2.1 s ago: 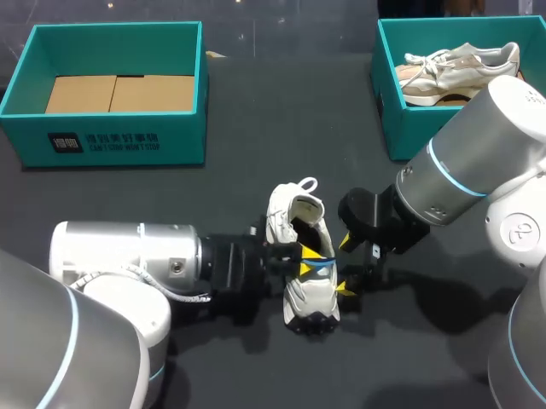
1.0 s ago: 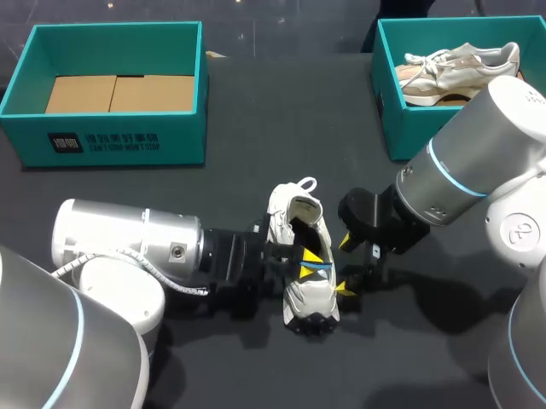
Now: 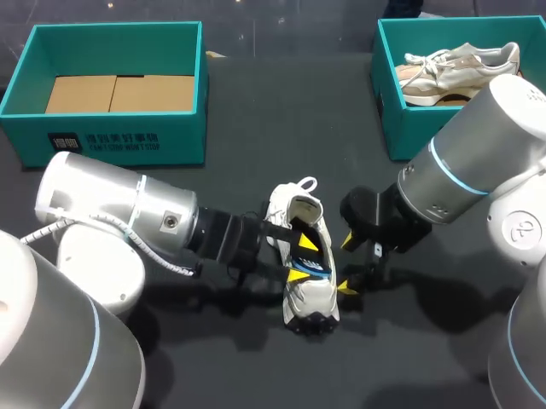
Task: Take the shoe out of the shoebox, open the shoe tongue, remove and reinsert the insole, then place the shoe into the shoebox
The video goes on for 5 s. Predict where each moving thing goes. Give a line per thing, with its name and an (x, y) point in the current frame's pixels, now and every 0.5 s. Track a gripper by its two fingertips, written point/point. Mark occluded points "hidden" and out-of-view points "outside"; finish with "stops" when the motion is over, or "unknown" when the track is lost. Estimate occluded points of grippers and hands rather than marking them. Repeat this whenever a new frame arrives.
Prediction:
robot's left gripper: (314, 253)/(307, 274) (299, 250)/(290, 270) (279, 234)/(267, 252) (242, 231)/(239, 233) (223, 220)/(222, 220) (223, 213)/(223, 213) (250, 210)/(250, 210) (267, 227)/(267, 227) (280, 240)/(280, 240) (297, 265)/(297, 265) (302, 277)/(302, 277)
robot's right gripper: (342, 292)/(346, 254) (371, 283)/(375, 246) (386, 279)/(387, 242) (390, 276)/(392, 241) (431, 276)/(436, 242) (438, 279)/(442, 244) stops

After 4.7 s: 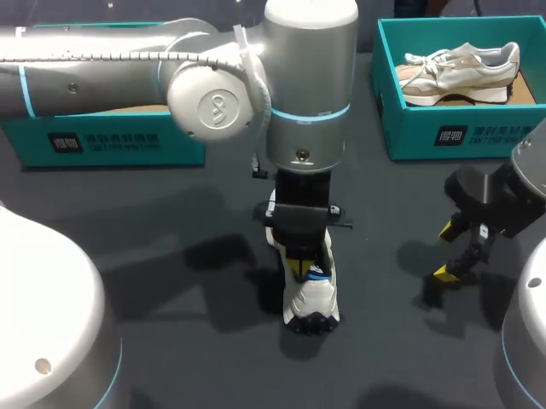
robot's left gripper: (300, 271)/(300, 271) (301, 280)/(301, 280) (309, 276)/(309, 276) (313, 290)/(313, 290) (322, 290)/(322, 290) (317, 299)/(317, 299) (319, 285)/(319, 285) (317, 304)/(317, 304) (315, 283)/(315, 283) (308, 260)/(308, 260) (314, 258)/(304, 259)

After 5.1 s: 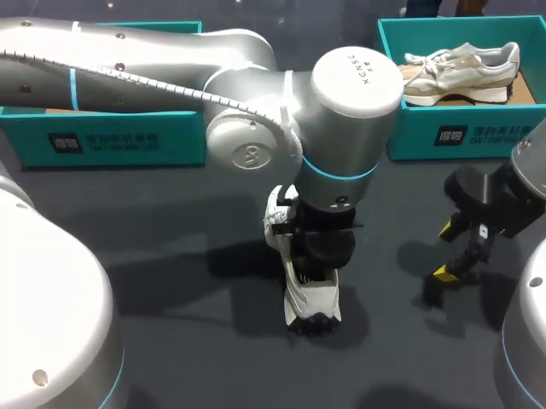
robot's left gripper: (316, 257)/(301, 259) (316, 257)/(280, 262) (329, 253)/(282, 259) (334, 246)/(285, 251) (337, 231)/(286, 238) (313, 199)/(279, 205) (305, 191)/(292, 193) (309, 217)/(299, 218) (308, 222)/(298, 223) (307, 252)/(299, 252) (304, 251)/(294, 252)

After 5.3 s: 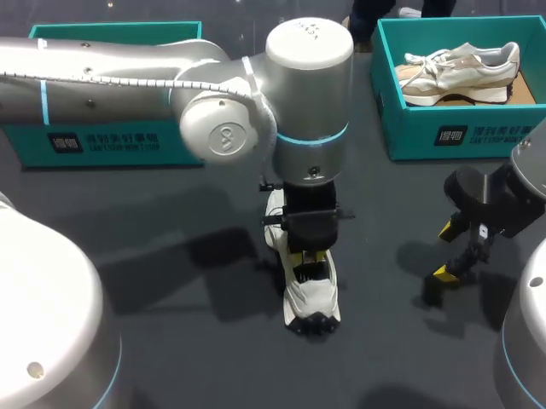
white and navy sneaker: (302, 257) (302, 257) (302, 257) (302, 257) (302, 257) (302, 257) (302, 257) (302, 257) (302, 257) (302, 257) (306, 243)
robot's left gripper: (313, 258)/(302, 259) (313, 243)/(284, 250) (320, 236)/(274, 259) (321, 270)/(290, 307) (319, 264)/(308, 312) (315, 273)/(314, 320) (317, 287)/(322, 334) (315, 294)/(322, 335) (309, 298)/(315, 329) (310, 307)/(314, 326) (313, 312)/(315, 319)

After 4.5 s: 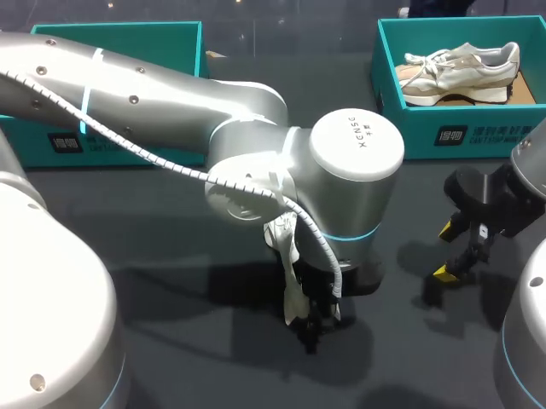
white and navy sneaker: (302, 257) (306, 243) (310, 229) (295, 193) (288, 176) (253, 133) (186, 76) (160, 63) (97, 33) (61, 7) (49, 6)
robot's left gripper: (310, 307)/(314, 326) (313, 312)/(315, 319) (310, 298)/(309, 304) (271, 247)/(268, 253) (265, 231)/(261, 236) (227, 181)/(224, 186) (156, 118)/(152, 123) (133, 114)/(130, 119) (71, 74)/(68, 79) (39, 34)/(36, 38) (23, 24)/(21, 27)

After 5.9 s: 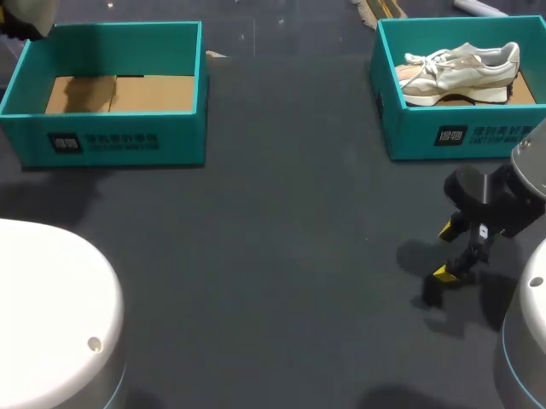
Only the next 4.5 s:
white and navy sneaker: (26, 3) (39, 3) (43, 3) (53, 3) (60, 6) (63, 9) (84, 28) (85, 26) (96, 46) (98, 46)
robot's left gripper: (3, 15)/outside outside outside outside outside outside (2, 23)/outside (3, 20)/outside (20, 39)/(13, 36) (20, 38)/(13, 36)

